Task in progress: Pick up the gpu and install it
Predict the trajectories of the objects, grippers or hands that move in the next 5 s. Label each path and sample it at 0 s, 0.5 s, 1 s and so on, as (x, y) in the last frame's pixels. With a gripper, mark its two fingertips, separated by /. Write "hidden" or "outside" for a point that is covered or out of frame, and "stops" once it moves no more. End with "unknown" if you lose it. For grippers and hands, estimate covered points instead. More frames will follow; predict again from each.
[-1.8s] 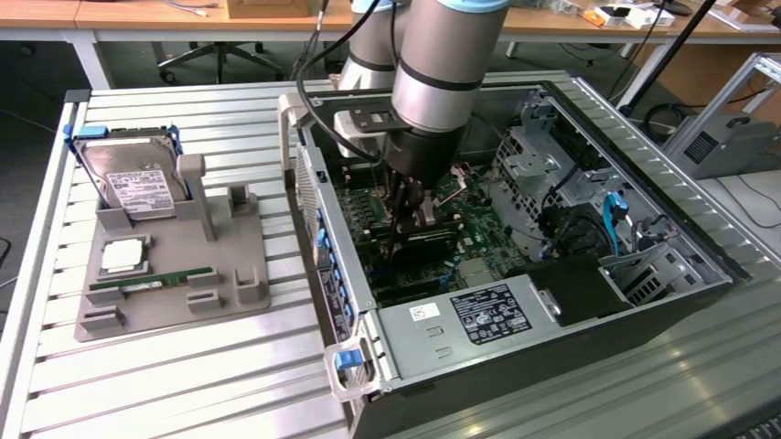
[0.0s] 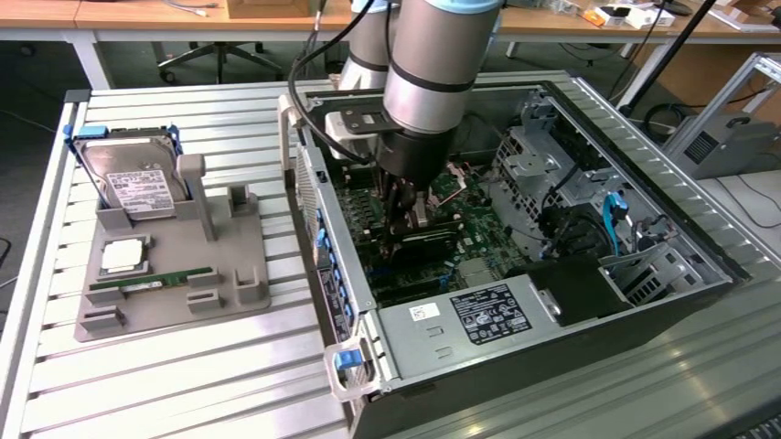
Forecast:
gripper: (387, 239)/(387, 239) (386, 236)/(387, 236) (379, 237)/(379, 237) (365, 239)/(365, 240) (352, 242)/(352, 242) (348, 242)/(348, 243) (347, 243)/(347, 243) (347, 243)/(347, 243) (359, 241)/(359, 241) (376, 239)/(376, 239) (394, 238)/(394, 238)

